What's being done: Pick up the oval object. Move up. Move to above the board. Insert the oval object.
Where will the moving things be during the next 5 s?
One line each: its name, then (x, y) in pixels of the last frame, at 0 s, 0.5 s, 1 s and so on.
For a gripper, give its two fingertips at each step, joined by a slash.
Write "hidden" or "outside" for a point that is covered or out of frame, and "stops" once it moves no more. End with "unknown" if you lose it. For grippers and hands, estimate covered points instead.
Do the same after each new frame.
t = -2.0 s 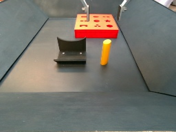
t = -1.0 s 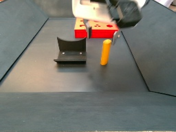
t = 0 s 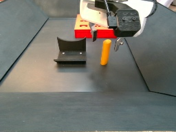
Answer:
yellow oval peg: (106, 52) (105, 52) (106, 52) (107, 51) (107, 48) (110, 41) (119, 30) (128, 14) (115, 2) hidden hidden
gripper: (95, 41)/(114, 49) (95, 43)/(114, 51) (101, 45)/(110, 49) (103, 44)/(111, 48) (102, 43)/(110, 47) (104, 32)/(113, 35) (116, 20)/(127, 24) (124, 1)/(138, 4) outside outside outside

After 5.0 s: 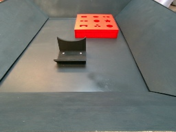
yellow oval peg: hidden hidden hidden (99, 0) (98, 2) (98, 3) (97, 4) (95, 5) (96, 6) (97, 7) (97, 7)
gripper: outside outside outside outside outside outside outside outside/(94, 1) outside/(95, 2) (95, 2)/(95, 4) (97, 2)/(97, 3)

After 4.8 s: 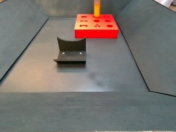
yellow oval peg: (97, 7) (96, 8) (96, 8) (95, 8) (96, 8) (96, 8) (96, 8) (97, 8) (95, 11) (95, 14) (95, 16)
gripper: (96, 2)/(96, 4) (97, 2)/(97, 3) (95, 1)/(95, 3) (95, 2)/(95, 3) (95, 2)/(95, 4) (95, 2)/(95, 4) (96, 2)/(96, 4) (96, 2)/(96, 4) (95, 6)/(94, 8) (94, 10)/(94, 11) (95, 12)/(95, 14)

